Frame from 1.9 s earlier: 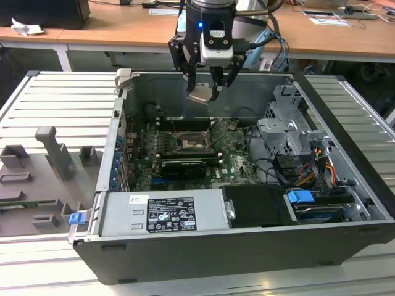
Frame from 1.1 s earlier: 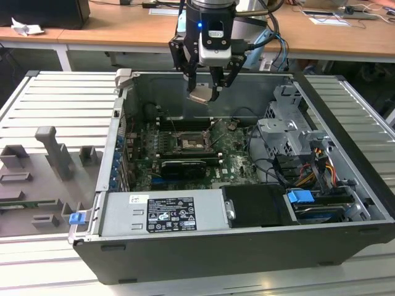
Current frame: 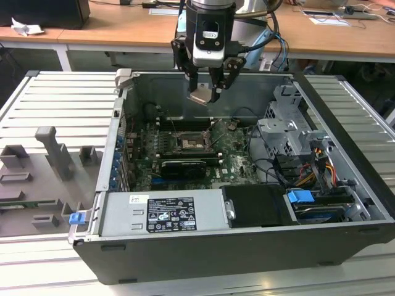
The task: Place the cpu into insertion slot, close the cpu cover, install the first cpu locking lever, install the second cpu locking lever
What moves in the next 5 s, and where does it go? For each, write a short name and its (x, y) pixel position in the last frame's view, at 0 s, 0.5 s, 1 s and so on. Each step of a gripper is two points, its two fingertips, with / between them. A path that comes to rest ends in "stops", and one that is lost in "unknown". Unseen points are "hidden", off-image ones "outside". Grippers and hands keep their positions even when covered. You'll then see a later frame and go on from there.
gripper: (213, 102)/(194, 94) (213, 103)/(195, 94) (213, 103)/(196, 94) (213, 104)/(197, 94) (213, 104)/(197, 94) (213, 105)/(198, 95) (213, 106)/(198, 95) (213, 107)/(199, 95) (213, 108)/(200, 96) stops

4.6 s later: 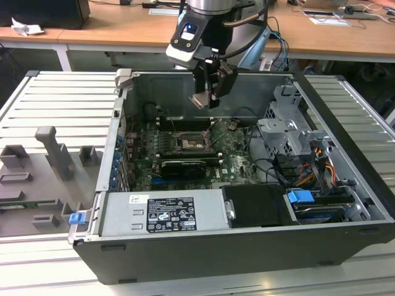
square silver CPU chip: (202, 100) (202, 101) (202, 102) (202, 104) (201, 106) (200, 109) (199, 113) (199, 115) (199, 119) (199, 121) (198, 123)
gripper: (212, 109)/(201, 96) (211, 110)/(201, 98) (211, 111)/(201, 98) (210, 112)/(201, 99) (209, 114)/(201, 101) (208, 118)/(202, 105) (206, 123)/(200, 109) (206, 125)/(200, 111) (204, 130)/(202, 116) (204, 131)/(202, 117) (203, 133)/(201, 119)

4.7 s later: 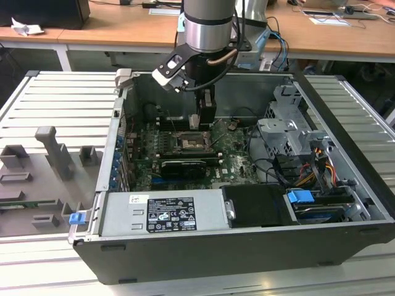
square silver CPU chip: (199, 121) (198, 123) (198, 125) (197, 126) (196, 131) (194, 136) (193, 138) (193, 139) stops
gripper: (204, 132)/(201, 118) (203, 133)/(201, 119) (202, 135)/(200, 121) (202, 137)/(200, 123) (200, 141)/(197, 127) (198, 145)/(196, 131) (197, 147)/(195, 133) (197, 148)/(194, 135) stops

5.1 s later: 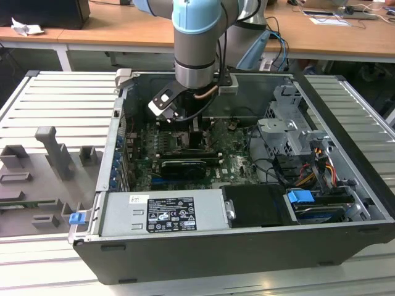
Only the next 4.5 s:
gripper: (194, 149)/(193, 136) (194, 150)/(193, 137) (195, 150)/(193, 138) (195, 151)/(193, 136) (195, 150)/(193, 135) (195, 145)/(194, 135) (194, 141)/(194, 139) (194, 139)/(194, 139) stops

